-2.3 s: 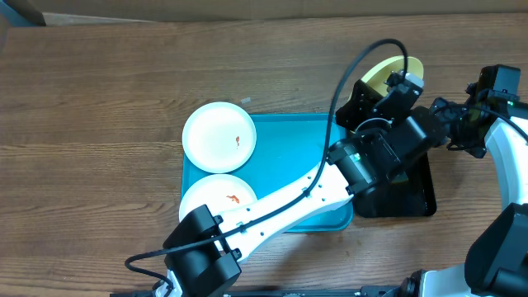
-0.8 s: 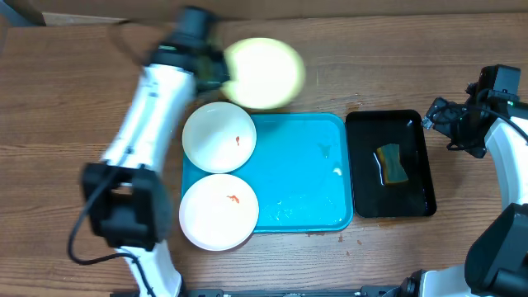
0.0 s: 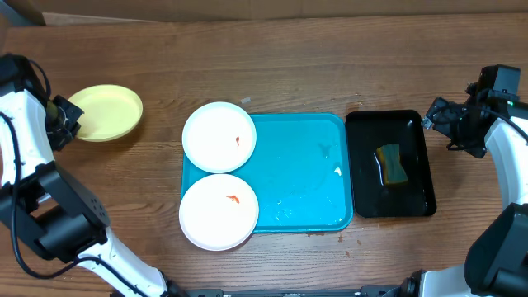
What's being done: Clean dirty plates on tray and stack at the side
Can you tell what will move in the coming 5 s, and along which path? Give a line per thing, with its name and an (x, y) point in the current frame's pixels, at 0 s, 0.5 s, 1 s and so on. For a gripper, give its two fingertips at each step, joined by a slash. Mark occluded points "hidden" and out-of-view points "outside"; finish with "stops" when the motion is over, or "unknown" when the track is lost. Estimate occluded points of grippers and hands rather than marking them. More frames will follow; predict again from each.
yellow plate: (104, 113) (119, 124) stops
pale pink plate: (219, 212) (219, 212) (219, 212) (219, 212) (219, 212) (219, 212) (219, 212) (223, 213) (248, 209) (271, 192) (288, 175)
robot's left gripper: (75, 134)/(76, 134) (89, 150)/(98, 140) (120, 149)/(138, 129) (179, 158)/(208, 153) (180, 224)/(209, 218) (176, 246)/(193, 236) (186, 240)/(194, 233) (192, 245)/(196, 242) (212, 231)/(212, 231) (240, 211)/(240, 211) (253, 179)/(253, 179)

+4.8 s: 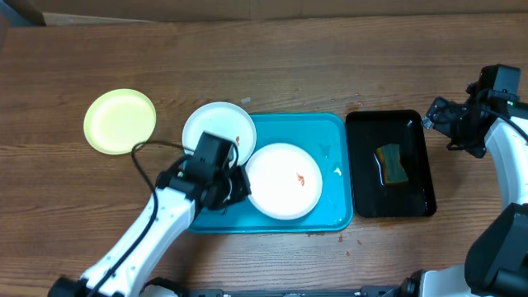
pale pink plate: (283, 181) (296, 166) stops
robot's left gripper: (247, 190)/(247, 190) (259, 173)/(259, 173) (262, 174)/(264, 174) (257, 174)/(269, 172) (255, 174)/(269, 171) (253, 174)/(269, 171) (253, 174)/(269, 171) (252, 174)/(269, 171) (252, 174)/(269, 171) (252, 174)/(268, 172) (256, 175)/(265, 173)
robot's right gripper: (425, 120)/(461, 141) (425, 120)/(461, 141) (425, 120)/(461, 141) (425, 120)/(461, 141) (401, 121)/(427, 140) (383, 146)/(407, 154) (379, 171)/(406, 178) (377, 165)/(403, 172) (377, 151)/(400, 157) (384, 151)/(392, 153) (381, 153)/(396, 157)

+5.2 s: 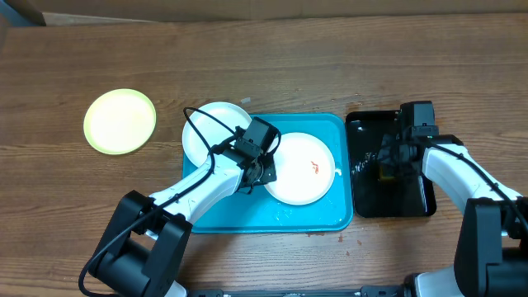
green and yellow sponge: (389, 161) (389, 159) (389, 161) (390, 156) (389, 155) (388, 154) (379, 142) (332, 152) (324, 158) (306, 164) (317, 145)
robot's right gripper: (388, 154)/(388, 154) (386, 152)/(392, 154) (383, 154)/(395, 157) (391, 151)/(391, 151) (390, 149)/(390, 149) (389, 149)/(389, 149) (382, 136)/(382, 136) (334, 144)/(334, 144) (321, 156)/(321, 156) (307, 164)/(308, 164) (306, 140)/(306, 140)

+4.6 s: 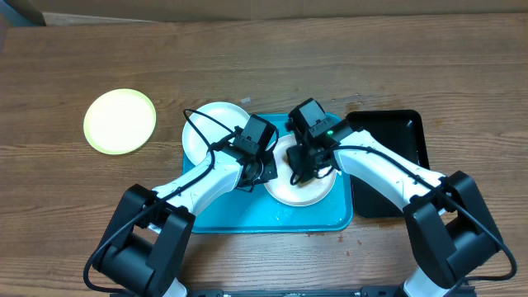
pale pink plate: (299, 170) (299, 170) (299, 170) (299, 170) (300, 169) (302, 157) (309, 128) (339, 125) (368, 122) (384, 121) (391, 121)
green and yellow sponge: (302, 165) (321, 139) (346, 144) (370, 148) (380, 148) (380, 148) (380, 148) (380, 148) (380, 148) hidden hidden
robot's left gripper: (262, 173)/(264, 173) (262, 174)/(264, 173) (261, 174)/(265, 173) (258, 174)/(268, 172) (263, 173)/(264, 173) (261, 155)/(261, 155) (265, 130)/(265, 130) (274, 127)/(274, 127) (326, 109)/(326, 109) (358, 111)/(358, 111) (395, 105)/(395, 105)
robot's right gripper: (297, 162)/(297, 162) (320, 134)/(321, 134) (377, 140)/(378, 140) (373, 144)/(393, 146) (378, 124)/(416, 135) (376, 125)/(413, 136) (377, 123)/(413, 134) (382, 114)/(418, 127) (459, 113)/(487, 141) (474, 118)/(500, 147) (474, 118)/(500, 147)

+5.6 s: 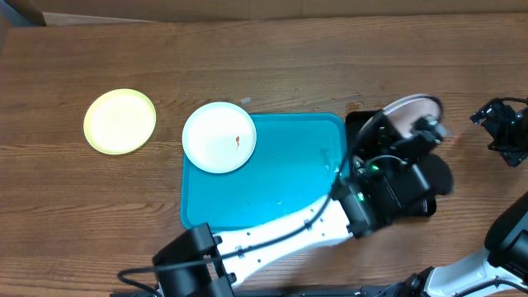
pale pink plate: (399, 122) (298, 104) (198, 87) (113, 99) (115, 112) (120, 119) stops
robot's left gripper: (377, 112)/(377, 112) (327, 100)/(327, 100) (170, 98)/(171, 98) (82, 127)/(82, 126) (88, 144)/(95, 132) (136, 137)/(149, 117) (179, 139)/(199, 130) (177, 133)/(192, 127) (180, 136)/(189, 132) (179, 139)/(186, 136) (183, 139)/(184, 138)

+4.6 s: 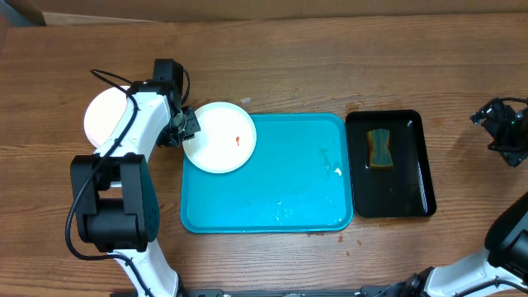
white plate: (219, 137) (226, 130) (245, 137) (268, 155) (274, 159) (279, 160) stops
robot's left gripper: (179, 139)/(185, 137) (184, 138)/(184, 138) (208, 147)/(208, 147) (236, 164)/(245, 163) (236, 158)/(245, 157) (244, 162)/(245, 162) (243, 161)/(246, 160) (240, 160)/(248, 159) stops
robot's right gripper: (474, 118)/(500, 147) (474, 118)/(500, 147) (474, 118)/(500, 147) (474, 118)/(500, 147) (474, 118)/(500, 147) (474, 117)/(500, 147) (472, 112)/(496, 143) (449, 119)/(465, 138) (387, 133)/(412, 139) (373, 148)/(398, 153) (371, 155)/(394, 159)

